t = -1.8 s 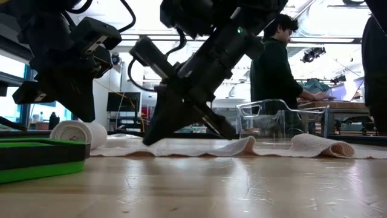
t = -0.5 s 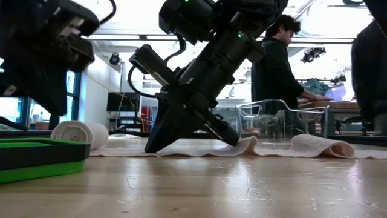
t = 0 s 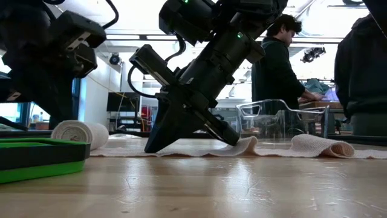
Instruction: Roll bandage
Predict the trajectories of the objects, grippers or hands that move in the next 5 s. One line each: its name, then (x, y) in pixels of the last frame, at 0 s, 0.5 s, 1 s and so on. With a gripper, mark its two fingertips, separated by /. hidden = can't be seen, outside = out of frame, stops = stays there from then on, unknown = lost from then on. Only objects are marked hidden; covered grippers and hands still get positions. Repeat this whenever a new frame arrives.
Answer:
robot's left gripper: (67, 125)/(67, 125) (57, 142)/(57, 142) (75, 130)/(75, 130) (57, 112)/(57, 112) (67, 145)/(67, 145) (49, 144)/(49, 144) (63, 153)/(63, 153) (78, 145)/(78, 145) (76, 137)/(76, 137) (62, 151)/(62, 151) (80, 152)/(80, 152)

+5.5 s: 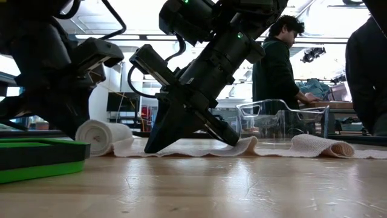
robot's left gripper: (89, 143)/(89, 143) (91, 130)/(91, 130) (98, 123)/(98, 123) (103, 112)/(103, 112) (123, 113)/(123, 113) (114, 145)/(114, 145) (99, 153)/(99, 153) (111, 145)/(111, 145) (115, 125)/(115, 125) (106, 114)/(106, 114) (76, 148)/(76, 148)
robot's right gripper: (152, 157)/(152, 157) (155, 160)/(155, 160) (167, 167)/(167, 167) (181, 174)/(181, 174) (180, 173)/(180, 173) (179, 173)/(179, 173) (180, 173)/(180, 173) (175, 171)/(175, 171) stops

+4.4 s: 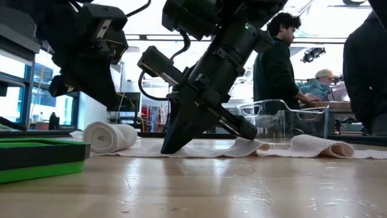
beige elastic bandage: (213, 148) (213, 148) (213, 148) (216, 148) (218, 148) (215, 148) (213, 148) (210, 148) (210, 148) (215, 148) (224, 147)
robot's left gripper: (115, 108)/(115, 108) (81, 141)/(81, 141) (92, 149)/(92, 149) (101, 153)/(101, 153) (108, 140)/(108, 140) (123, 124)/(123, 124) (127, 120)/(127, 120) (117, 107)/(117, 107) (72, 142)/(72, 142) (96, 152)/(96, 152) (125, 126)/(125, 126)

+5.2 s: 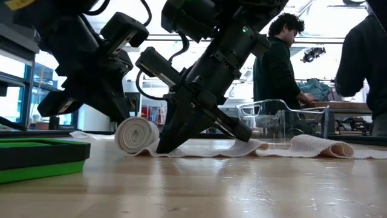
beige elastic bandage: (228, 147) (232, 147) (236, 147) (240, 147) (243, 147) (243, 147) (244, 147) (245, 148) (250, 147) (254, 147) (254, 147)
robot's left gripper: (128, 123)/(128, 123) (140, 128)/(140, 128) (145, 133)/(145, 133) (147, 131)/(147, 131) (150, 128)/(150, 128) (152, 127)/(152, 127) (162, 119)/(162, 119) (164, 130)/(164, 130) (177, 110)/(177, 110) (182, 110)/(182, 110) (181, 110)/(181, 110)
robot's right gripper: (168, 167)/(168, 167) (170, 160)/(170, 160) (175, 151)/(175, 151) (178, 140)/(187, 145) (194, 137)/(203, 141) (232, 145)/(233, 145) (224, 145)/(224, 145) (221, 144)/(221, 144) (221, 144)/(221, 144) (231, 142)/(231, 142) (302, 132)/(302, 132)

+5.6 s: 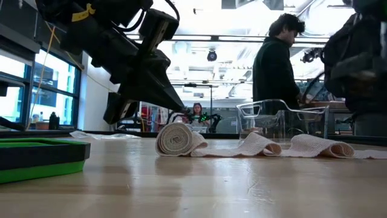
beige elastic bandage: (254, 147) (254, 147) (259, 147) (259, 147) (259, 147) (257, 147) (243, 148) (230, 149) (220, 149) (209, 150) (195, 150)
robot's left gripper: (182, 109)/(182, 109) (181, 108)/(181, 108) (184, 104)/(184, 104) (185, 109)/(185, 109) (188, 120)/(188, 120) (193, 130)/(193, 130) (162, 148)/(162, 148) (142, 155)/(142, 155) (121, 159)/(121, 159) (112, 158)/(112, 158) (97, 156)/(97, 156)
robot's right gripper: outside (386, 160)/(386, 160) outside outside (385, 121)/(385, 121) (377, 120)/(377, 120) (363, 118)/(363, 118) (268, 138)/(268, 138) (228, 131)/(228, 131) (238, 140)/(238, 140) (229, 135)/(229, 135)

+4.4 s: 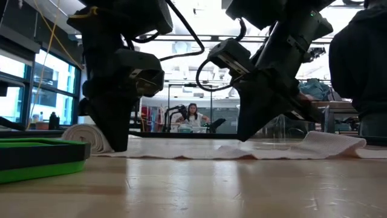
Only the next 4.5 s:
beige elastic bandage: (212, 150) (198, 150) (187, 150) stops
robot's left gripper: (114, 158)/(114, 158) (98, 158)/(98, 158) (92, 147)/(92, 147) (113, 125)/(113, 125) (89, 88)/(89, 88) (40, 108)/(40, 108) (42, 130)/(42, 130) (51, 132)/(51, 132) (55, 130)/(55, 130) (54, 130)/(54, 130)
robot's right gripper: (239, 141)/(239, 141) (229, 135)/(229, 135) (229, 135)/(229, 135) (219, 128)/(219, 128) (154, 95)/(154, 95) (158, 105)/(158, 105) (116, 117)/(116, 117) (93, 132)/(93, 132) (93, 115)/(93, 115) (89, 125)/(89, 125)

